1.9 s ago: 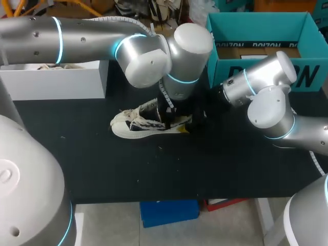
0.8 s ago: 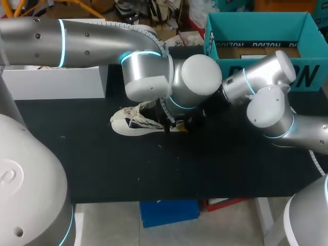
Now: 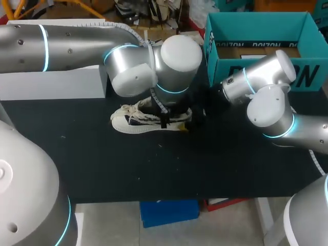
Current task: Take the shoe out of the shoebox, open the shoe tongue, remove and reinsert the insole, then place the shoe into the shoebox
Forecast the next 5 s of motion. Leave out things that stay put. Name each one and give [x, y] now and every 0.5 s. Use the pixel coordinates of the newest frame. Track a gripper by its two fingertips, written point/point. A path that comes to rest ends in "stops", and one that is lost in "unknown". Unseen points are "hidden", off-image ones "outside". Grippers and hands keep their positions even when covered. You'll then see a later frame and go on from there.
blue and white insole: hidden [153, 118] [153, 118] [154, 117] [155, 116] [156, 116] [157, 116] [158, 116] [158, 116] [159, 116] [160, 113]
robot's left gripper: [157, 120]/[158, 121] [157, 120]/[157, 121] [159, 117]/[159, 118] [160, 115]/[160, 115] [163, 115]/[163, 115] [162, 116]/[162, 116] [168, 117]/[168, 119] [176, 109]/[175, 126] [179, 109]/[178, 125] [182, 114]/[182, 122] [181, 115]/[182, 117]

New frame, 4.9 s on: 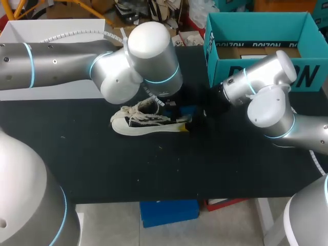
blue and white insole: [159, 115] [161, 107] [174, 93] [181, 84] [182, 82] [182, 81] [185, 80] [186, 79] [186, 78] stops
robot's left gripper: [181, 115]/[181, 117] [181, 104]/[181, 107] [193, 82]/[194, 84] [203, 67]/[204, 69] [196, 65]/[196, 67] [190, 64]/[190, 65] [190, 59]/[190, 60] [192, 53]/[192, 54] stops
robot's right gripper: [178, 129]/[178, 114] [178, 129]/[178, 114] [178, 129]/[178, 114] [178, 129]/[178, 114] [178, 129]/[178, 114] [178, 129]/[178, 114] [178, 129]/[178, 114] [178, 129]/[178, 114] [178, 129]/[178, 113] [183, 128]/[183, 110] [188, 120]/[187, 103]

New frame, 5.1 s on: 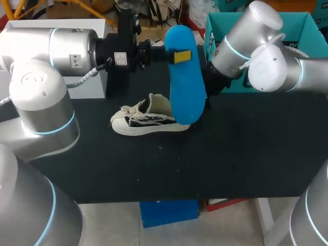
robot's right gripper: [188, 119]/[187, 102] [186, 118]/[183, 100] [184, 116]/[179, 99] [181, 116]/[177, 98] [178, 114]/[176, 95] [182, 115]/[181, 95] [184, 118]/[182, 97] [184, 121]/[183, 101] [184, 125]/[183, 104] [184, 127]/[183, 107] [188, 118]/[186, 99]

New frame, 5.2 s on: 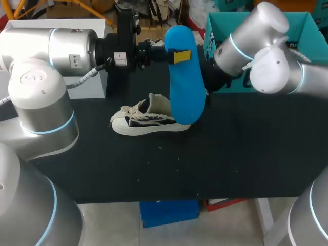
black and white sneaker: [152, 117] [152, 117] [152, 117] [152, 117] [152, 117] [152, 116] [153, 113] [160, 101] [166, 89] [164, 94] [163, 100]
robot's right gripper: [187, 114]/[184, 95] [178, 105]/[173, 87] [167, 109]/[162, 91] [162, 114]/[158, 97] [161, 114]/[159, 101] [160, 109]/[160, 107] [160, 108]/[160, 107] [172, 94]/[172, 94] [177, 80]/[177, 80] [173, 88]/[174, 88] [172, 97]/[173, 97]

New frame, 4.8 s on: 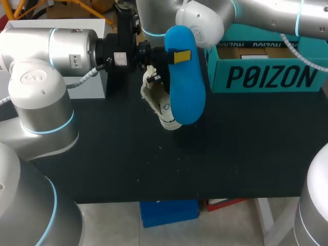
black and white sneaker: [163, 97] [164, 104] [164, 111] [166, 113] stops
robot's right gripper: [172, 94]/[172, 94] [173, 100]/[174, 100] [174, 110]/[174, 110] [177, 114]/[177, 114] [172, 110]/[187, 110] [171, 97]/[196, 101] [173, 85]/[195, 94] [176, 83]/[195, 94] [179, 78]/[196, 93] [183, 81]/[194, 98] [184, 78]/[190, 96]

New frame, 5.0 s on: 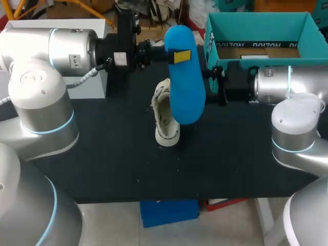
blue and white insole: [186, 76] [185, 74] [186, 85] [182, 94] [178, 105] [174, 118] [167, 132] [161, 141] [165, 127] [168, 113] [170, 110]
robot's left gripper: [190, 53]/[190, 54] [190, 53]/[190, 54] [195, 71]/[195, 74] [190, 94]/[190, 97] [188, 93]/[188, 96] [185, 123]/[185, 126] [171, 154]/[171, 156] [169, 161]/[169, 163] [172, 146]/[172, 147] [177, 131]/[176, 132] [180, 127]/[180, 129]

